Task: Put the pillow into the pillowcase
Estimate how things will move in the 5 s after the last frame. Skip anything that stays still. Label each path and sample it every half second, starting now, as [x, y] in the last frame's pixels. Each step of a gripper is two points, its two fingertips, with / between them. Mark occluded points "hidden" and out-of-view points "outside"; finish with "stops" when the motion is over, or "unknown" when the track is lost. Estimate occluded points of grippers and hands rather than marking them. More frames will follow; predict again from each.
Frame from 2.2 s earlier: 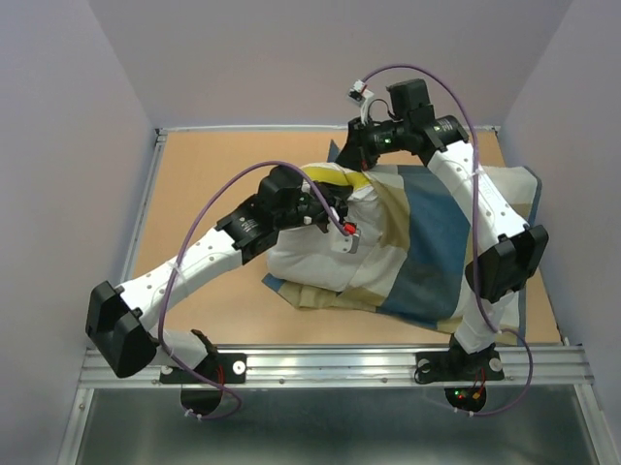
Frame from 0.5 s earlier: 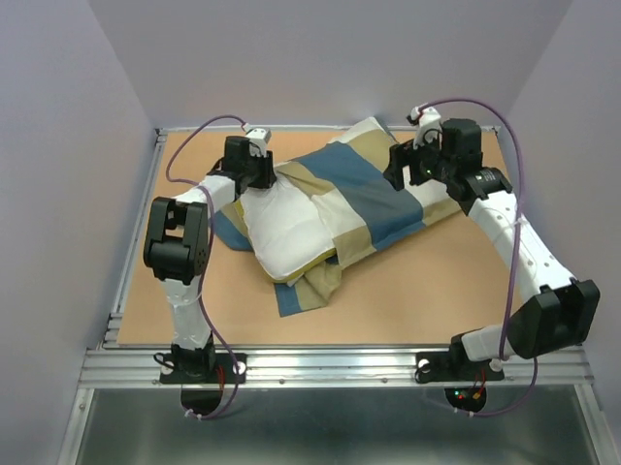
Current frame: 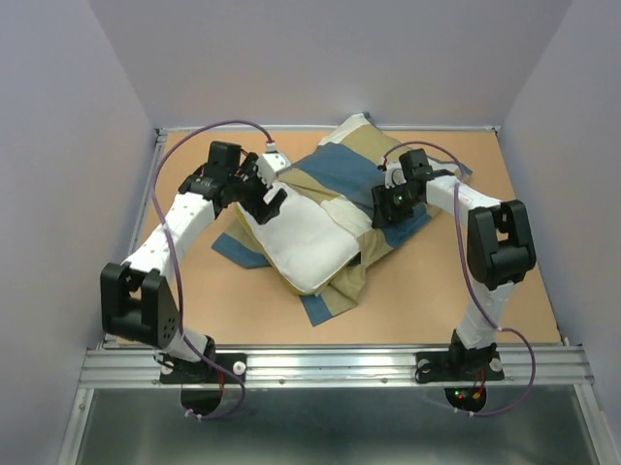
white pillow with yellow band: [342, 205] [335, 199] [340, 186] [355, 184] [370, 184] [375, 188] [373, 193] [371, 199] [375, 196] [376, 194] [368, 195]
blue, tan and white checked pillowcase: [347, 208] [342, 201] [349, 196] [358, 206] [367, 218] [367, 220] [364, 216] [361, 211] [367, 207] [371, 207] [349, 211]
robot's left gripper: [262, 188]/[279, 213] [314, 246]/[325, 276] [329, 242]/[329, 242] [359, 213]/[360, 214] [376, 179]/[377, 179] [374, 193]/[389, 200] [295, 175]/[315, 196] [212, 220]/[242, 222] [214, 228]/[243, 223] [243, 218]/[262, 218] [214, 218]/[214, 218]
robot's right gripper: [371, 225]/[385, 222] [365, 203]/[379, 203] [379, 213]/[401, 214] [377, 243]/[381, 244] [362, 239]/[362, 239] [356, 246]/[357, 246] [354, 246]/[363, 240] [299, 226]/[320, 206] [296, 237]/[317, 214] [303, 235]/[324, 214] [322, 227]/[346, 208]

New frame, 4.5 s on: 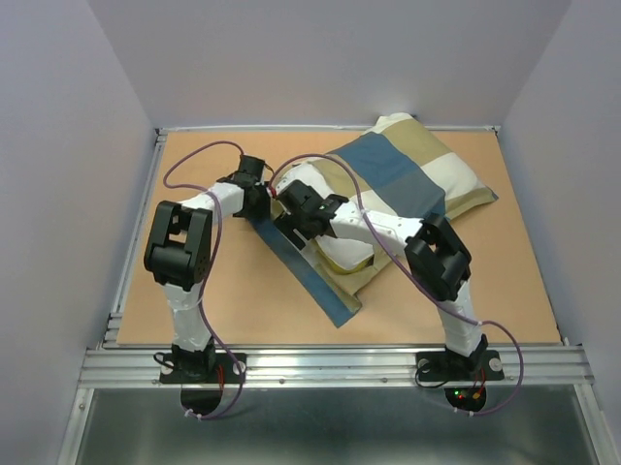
white pillow with yellow band: [376, 194] [368, 195] [365, 196] [367, 195] [369, 192] [369, 186] [361, 184] stops
blue, tan and white checked pillowcase: [371, 207] [349, 211] [341, 215] [341, 215] [342, 215] [344, 211] [340, 203] [343, 199] [346, 199] stops
robot's left gripper: [245, 216]/[262, 217] [212, 219]/[212, 219] [207, 208]/[232, 213] [209, 212]/[238, 211] [214, 233]/[241, 230] [238, 201]/[265, 201] [278, 200]/[302, 197] [282, 191]/[307, 188] [297, 180]/[321, 179] [302, 199]/[321, 199] [295, 188]/[316, 191]
robot's right gripper: [304, 235]/[324, 214] [320, 227]/[344, 209] [295, 214]/[320, 194] [294, 235]/[313, 211] [303, 222]/[304, 222] [309, 196]/[310, 197] [302, 175]/[303, 177] [308, 168]/[308, 170] [314, 162]/[314, 165] stops

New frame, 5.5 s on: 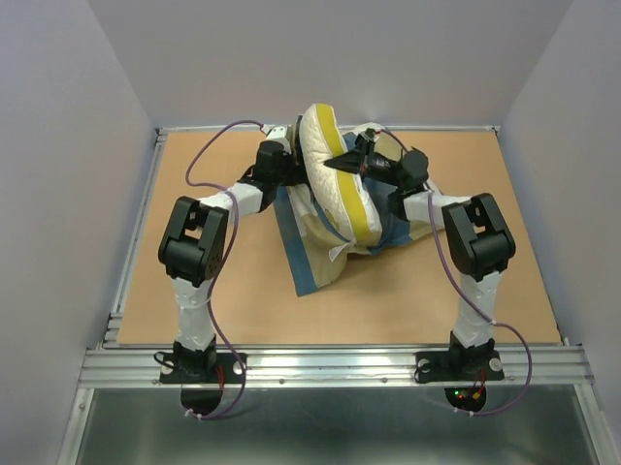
white pillow with yellow band: [359, 180] [364, 188] [364, 186] [364, 183] [363, 181] [361, 188] [349, 189] [346, 189] [348, 191] [355, 190] [357, 191]
blue, tan and white checked pillowcase: [353, 201] [351, 208] [353, 206] [356, 202] [358, 200] [347, 200] [334, 197] [330, 196] [334, 199] [337, 201] [332, 206]
robot's left gripper: [286, 171]/[310, 169] [240, 161]/[257, 164] [269, 175]/[292, 180] [301, 184]/[322, 187] [284, 174]/[297, 176] [259, 175]/[260, 175] [264, 156]/[264, 156] [273, 154]/[273, 154] [278, 159]/[278, 159] [269, 183]/[269, 183] [275, 191]/[275, 191]
robot's right gripper: [323, 162]/[322, 165] [322, 180]/[322, 182] [321, 181]/[322, 183] [325, 162]/[324, 164] [328, 162]/[327, 165] [330, 178]/[330, 180] [301, 200]/[303, 201] [294, 209]/[295, 209] [290, 210]/[292, 209] [295, 210]/[297, 210] [297, 205]/[315, 206]

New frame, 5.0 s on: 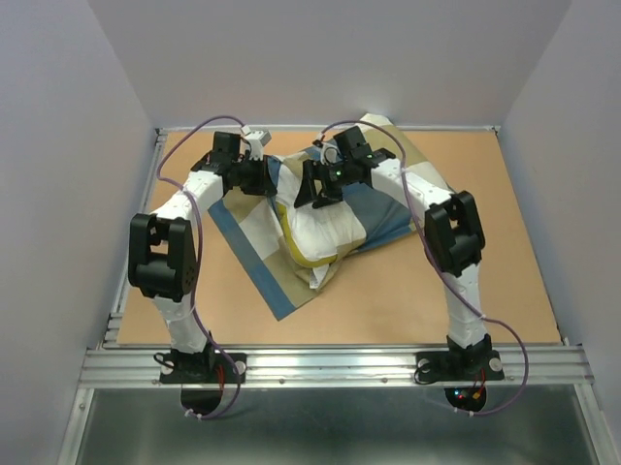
white pillow with yellow band: [357, 191] [355, 191] [355, 191] [356, 191] [358, 186] [363, 176] [364, 166] [364, 150] hidden hidden hidden
blue, tan and white checked pillowcase: [332, 206] [335, 201] [336, 201] [336, 201] [338, 198] [340, 194] [340, 187] [348, 167] [349, 167] [342, 185] [335, 203]
robot's left gripper: [276, 190]/[276, 190] [277, 176]/[277, 176] [277, 183]/[277, 183] [277, 184]/[277, 184] [279, 186]/[279, 186] [281, 190]/[281, 190] [285, 194]/[285, 194] [290, 191]/[290, 191] [293, 160]/[293, 160] [281, 175]/[282, 175] [273, 185]/[285, 189]
robot's right gripper: [295, 206]/[312, 207] [304, 235]/[324, 225] [293, 251]/[314, 236] [295, 240]/[312, 214] [289, 267]/[302, 238] [305, 227]/[305, 227] [313, 197]/[313, 197] [302, 198]/[302, 198] [305, 210]/[305, 210] [314, 195]/[336, 190] [313, 185]/[339, 178]

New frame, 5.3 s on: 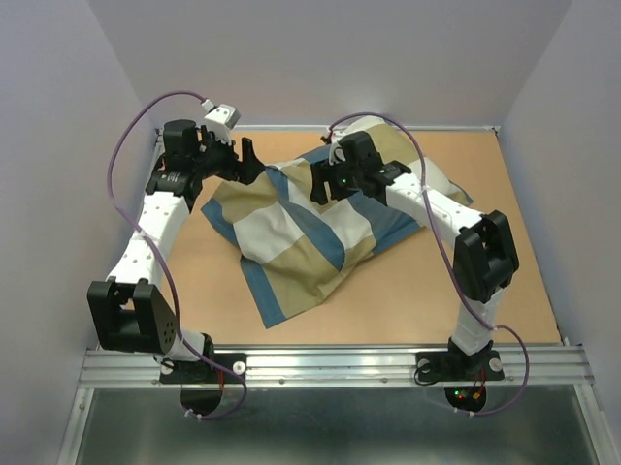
blue, tan and white checked pillowcase: [330, 215] [331, 215] [349, 218] [351, 226] [347, 232] [346, 232] [344, 232] [340, 236] [338, 229] [341, 213] [344, 210]
robot's left gripper: [239, 157]/[264, 167] [250, 194]/[270, 206] [292, 209]/[303, 229] [278, 211]/[283, 229] [307, 204]/[307, 224] [312, 203]/[312, 203] [310, 235]/[310, 245] [283, 183]/[291, 196] [291, 222]/[296, 225] [244, 144]/[266, 155] [218, 225]/[237, 243]
robot's right gripper: [311, 198]/[331, 190] [319, 207]/[319, 207] [327, 191]/[327, 191] [320, 224]/[334, 216] [335, 229]/[335, 229] [336, 228]/[336, 228] [338, 223]/[338, 223] [326, 228]/[326, 228] [319, 239]/[319, 239] [307, 188]/[325, 187] [410, 231]/[438, 220]

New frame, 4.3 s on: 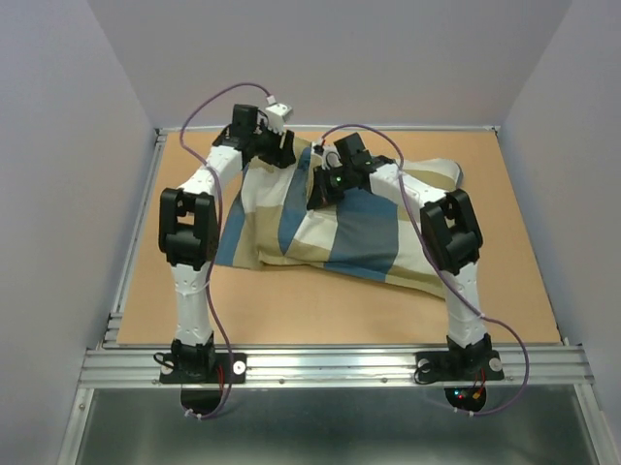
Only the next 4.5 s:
blue, tan and white checked pillowcase: [340, 215] [344, 210] [343, 209] [328, 190] [322, 183] [322, 182] [325, 171] [335, 172] [340, 215] [325, 198]
robot's left gripper: [281, 154]/[296, 162] [222, 196]/[243, 214] [216, 223]/[232, 237] [208, 228]/[208, 228] [201, 215]/[217, 224] [203, 233]/[219, 241] [208, 191]/[208, 191] [155, 99]/[155, 99] [171, 123]/[171, 123] [163, 119]/[195, 120]
robot's right gripper: [308, 207]/[309, 207] [383, 191]/[410, 183] [427, 283]/[454, 270] [421, 249]/[445, 240] [432, 253]/[457, 240] [435, 244]/[441, 241] [448, 202]/[448, 202] [528, 83]/[528, 83] [495, 118]/[495, 118] [455, 142]/[486, 144]

